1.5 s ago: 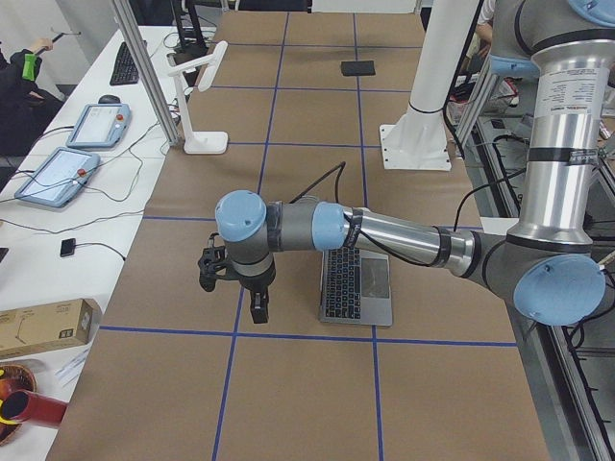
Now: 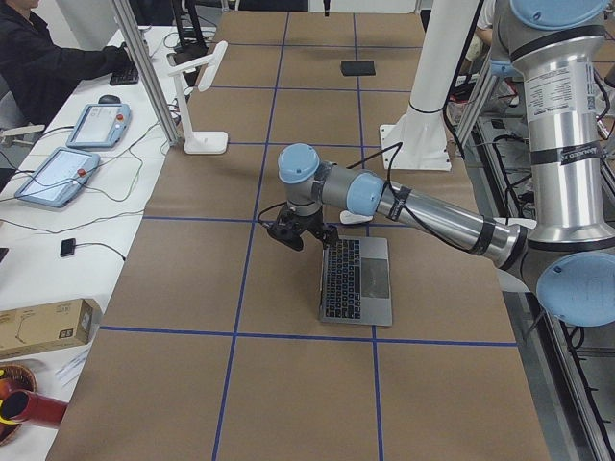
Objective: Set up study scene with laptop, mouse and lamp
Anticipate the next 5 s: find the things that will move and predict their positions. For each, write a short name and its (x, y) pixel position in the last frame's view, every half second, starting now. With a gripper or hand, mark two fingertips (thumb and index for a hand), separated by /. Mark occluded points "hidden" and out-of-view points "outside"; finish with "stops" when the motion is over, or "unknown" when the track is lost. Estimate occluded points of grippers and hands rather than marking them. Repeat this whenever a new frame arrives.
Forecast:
grey laptop: (355, 279) (355, 279) (354, 280) (351, 281) (342, 266) (324, 226) (308, 197) (294, 179) (279, 161) (269, 152) (264, 154)
hand (seated person's right) on the left: outside outside (99, 50)/(109, 54) (101, 58)/(111, 63) (103, 63)/(112, 68) stops
hand (seated person's left) on the right: outside outside (93, 45)/(103, 48) (100, 52)/(108, 55) (104, 56)/(111, 59) stops
robot's left gripper: (325, 247)/(298, 233) (333, 243)/(304, 235) (337, 246)/(309, 241) (328, 246)/(318, 244) (324, 232)/(322, 232) (309, 188)/(307, 188) (288, 141)/(286, 141) (278, 116)/(277, 116) (259, 103)/(257, 103) (248, 106)/(246, 106) (241, 113)/(240, 112)

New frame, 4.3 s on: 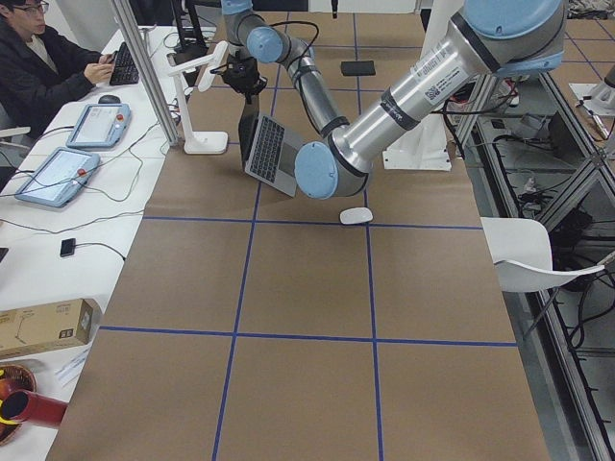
grey laptop: (271, 151) (266, 153) (261, 155) (260, 156) (258, 158) (256, 159) stops
robot's left gripper: (252, 103)/(250, 103) (242, 109)/(240, 109) (244, 115)/(243, 115) (250, 122)/(249, 122) (243, 127)/(242, 126) (238, 126)/(237, 126) (240, 125)/(229, 120) (256, 126)/(236, 114) (281, 146)/(264, 126) (289, 158)/(278, 133) (295, 178)/(291, 151)
robot's right gripper: (337, 18)/(336, 11) (337, 19)/(337, 12) (337, 19)/(337, 12) (337, 19)/(337, 12) (338, 19)/(338, 13) (338, 20)/(338, 13) (338, 20)/(338, 13) (337, 20)/(338, 14) (335, 21)/(337, 16) (338, 28)/(341, 24) (346, 38)/(348, 36)

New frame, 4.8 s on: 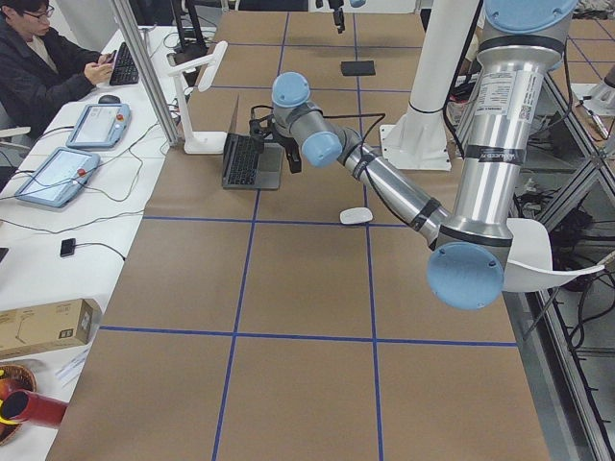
black mouse pad: (357, 68) (357, 68) (357, 68) (357, 68) (357, 68) (357, 68) (355, 69) (344, 67) (333, 65) (316, 65) (300, 65)
robot's left gripper: (294, 172)/(288, 146) (302, 196)/(300, 169) (311, 218)/(311, 190) (315, 222)/(315, 193) (316, 223)/(316, 195) (317, 224)/(317, 195) (317, 223)/(317, 195) (319, 225)/(320, 195) (319, 232)/(321, 202) (316, 242)/(319, 212) (312, 257)/(315, 227)
robot's right gripper: (343, 35)/(346, 32) (352, 46)/(353, 42) (360, 55)/(359, 51) (360, 61)/(358, 57) (362, 63)/(360, 59) (362, 65)/(361, 61) (362, 64)/(362, 64) (356, 61)/(356, 61) (336, 56)/(336, 56) (317, 56)/(317, 56) (303, 59)/(303, 59)

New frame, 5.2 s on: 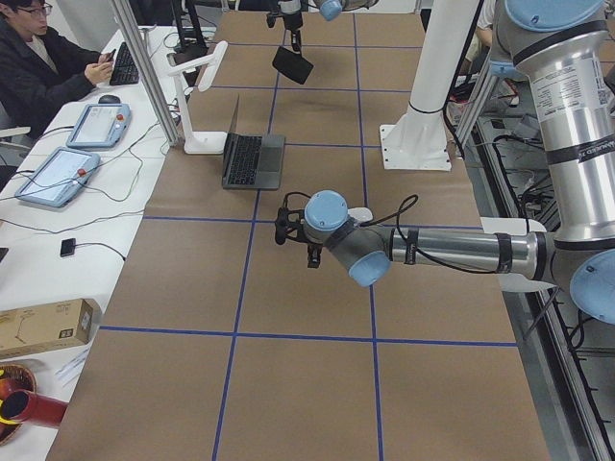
black mouse pad: (292, 65) (289, 73) (286, 81) (287, 98) (288, 117) stops
robot's left gripper: (311, 259)/(314, 229) (312, 264)/(316, 233) (314, 268)/(317, 237) (313, 269)/(317, 238) (313, 270)/(314, 239) (314, 253)/(308, 224) (331, 246)/(321, 220) (336, 222)/(327, 202) (348, 211)/(341, 193) (360, 219)/(354, 202) (362, 224)/(356, 208)
robot's right gripper: (302, 62)/(302, 61) (302, 73)/(302, 73) (297, 80)/(297, 79) (293, 85)/(293, 81) (292, 88)/(294, 75) (298, 85)/(300, 71) (312, 73)/(312, 59) (317, 69)/(316, 56) stops

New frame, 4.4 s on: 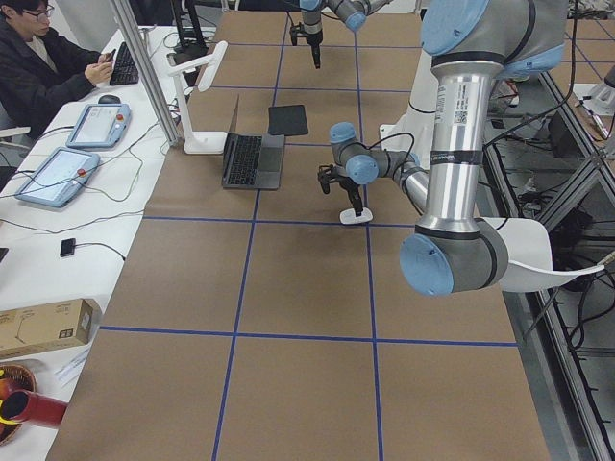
white computer mouse: (356, 216) (356, 216) (356, 217) (357, 217) (349, 199) (342, 180) (331, 149) (321, 120) (306, 104) (298, 99) (298, 108)
robot's left gripper: (359, 217)/(353, 200) (362, 224)/(357, 208) (360, 226)/(355, 210) (359, 224)/(356, 214) (359, 218)/(355, 207) (345, 188)/(342, 177) (333, 145)/(331, 135) (322, 126)/(320, 116) (309, 107)/(307, 98) (297, 106)/(294, 97) (300, 118)/(297, 110)
robot's right gripper: (320, 69)/(318, 55) (320, 68)/(319, 54) (320, 68)/(318, 54) (320, 68)/(318, 54) (318, 66)/(317, 52) (311, 51)/(308, 37) (301, 35)/(298, 22) (295, 35)/(292, 23) (297, 34)/(294, 24) stops

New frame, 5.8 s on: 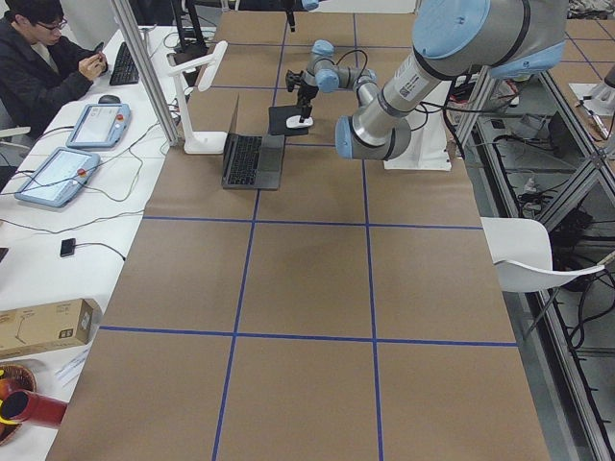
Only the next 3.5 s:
robot's left gripper: (301, 124)/(298, 112) (302, 116)/(300, 102) (299, 133)/(299, 118) (280, 174)/(283, 158) (259, 214)/(266, 195) (239, 269)/(250, 245) (231, 328)/(243, 299) (235, 354)/(247, 321)

